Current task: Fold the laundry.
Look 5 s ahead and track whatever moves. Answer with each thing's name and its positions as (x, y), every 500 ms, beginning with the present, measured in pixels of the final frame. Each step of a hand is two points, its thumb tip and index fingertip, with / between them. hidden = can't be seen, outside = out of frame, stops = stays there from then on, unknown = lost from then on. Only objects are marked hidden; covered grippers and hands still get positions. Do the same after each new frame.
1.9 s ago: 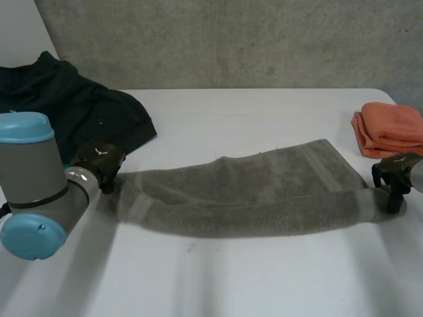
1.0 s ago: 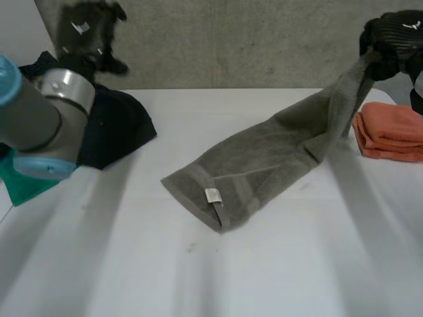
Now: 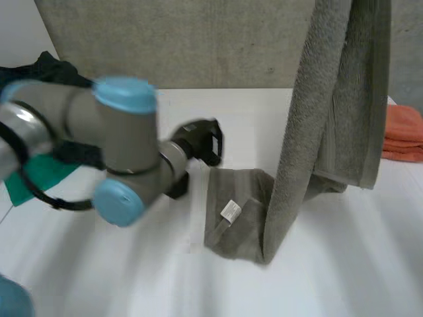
gray towel: (316, 116) (294, 125) (270, 115) (231, 177) (235, 180) (234, 181) (215, 173) (192, 163) (210, 155) (227, 147) (237, 147)
left robot hand: (216, 162)/(219, 153) (240, 221)/(257, 177) (152, 114)/(156, 86) (156, 203)/(162, 188) (142, 202)/(150, 184) (129, 188)/(137, 176) (114, 149)/(126, 138) (103, 125)/(118, 114) (114, 139)/(125, 128) (124, 153)/(132, 142) (125, 161)/(132, 150)
right robot hand: outside outside (382, 38)/(374, 17) (335, 183)/(323, 163) (341, 206)/(323, 178) (334, 222)/(314, 190) (309, 225)/(293, 195) (319, 195)/(311, 181) (323, 188)/(315, 174) (326, 181)/(318, 166) (331, 183)/(322, 166)

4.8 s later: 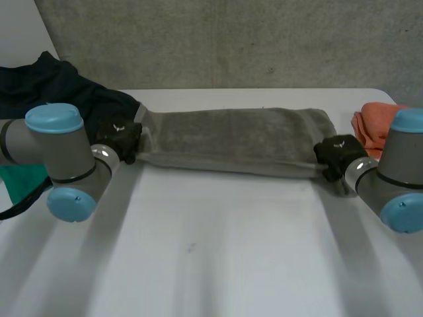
gray towel: (238, 142) (235, 155) (233, 167) (233, 177) (236, 181) (240, 186) (246, 192) (251, 199) (252, 189) (246, 155) (244, 149)
left robot hand: (130, 161)/(137, 150) (117, 162)/(125, 151) (105, 162)/(112, 152) (98, 170)/(106, 161) (99, 190)/(107, 181) (102, 198)/(110, 190) (107, 188)/(115, 180) (112, 179)/(120, 170) (117, 165)/(124, 155) (121, 144)/(129, 134) (127, 165)/(135, 155)
right robot hand: (328, 177)/(321, 162) (336, 192)/(324, 171) (344, 207)/(327, 181) (357, 219)/(337, 192) (376, 225)/(358, 208) (375, 236)/(357, 220) (345, 253)/(325, 228) (315, 270)/(293, 236) (304, 253)/(283, 218) (322, 183)/(306, 160) (329, 166)/(316, 155)

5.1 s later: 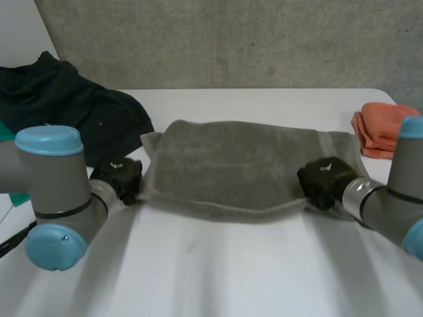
gray towel: (246, 170) (249, 174) (249, 174) (252, 172) (254, 170) (255, 171) (255, 172) (254, 170) (249, 173) (255, 163) (244, 19)
left robot hand: (130, 201)/(137, 192) (147, 176)/(156, 147) (137, 183)/(146, 166) (125, 164)/(133, 151) (119, 149)/(126, 138) (117, 158)/(124, 148) (116, 162)/(123, 152) (118, 161)/(125, 151) (113, 181)/(121, 171) (98, 226)/(111, 211) outside
right robot hand: (321, 206)/(309, 196) (323, 218)/(309, 204) (323, 217)/(309, 197) (348, 221)/(333, 193) (364, 216)/(352, 185) (367, 201)/(358, 180) (367, 207)/(355, 178) (365, 217)/(348, 176) (378, 201)/(367, 182) (411, 240)/(390, 215) outside

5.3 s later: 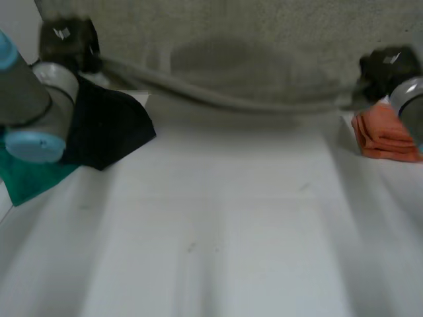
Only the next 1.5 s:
gray towel: (231, 78) (255, 188) (254, 190) (251, 165)
left robot hand: (91, 70)/(98, 61) (90, 229)/(102, 216) (110, 206)/(120, 195) (132, 129)/(141, 118)
right robot hand: (370, 98)/(364, 83) (391, 227)/(373, 207) (392, 215)/(378, 199) (379, 167)/(371, 151)

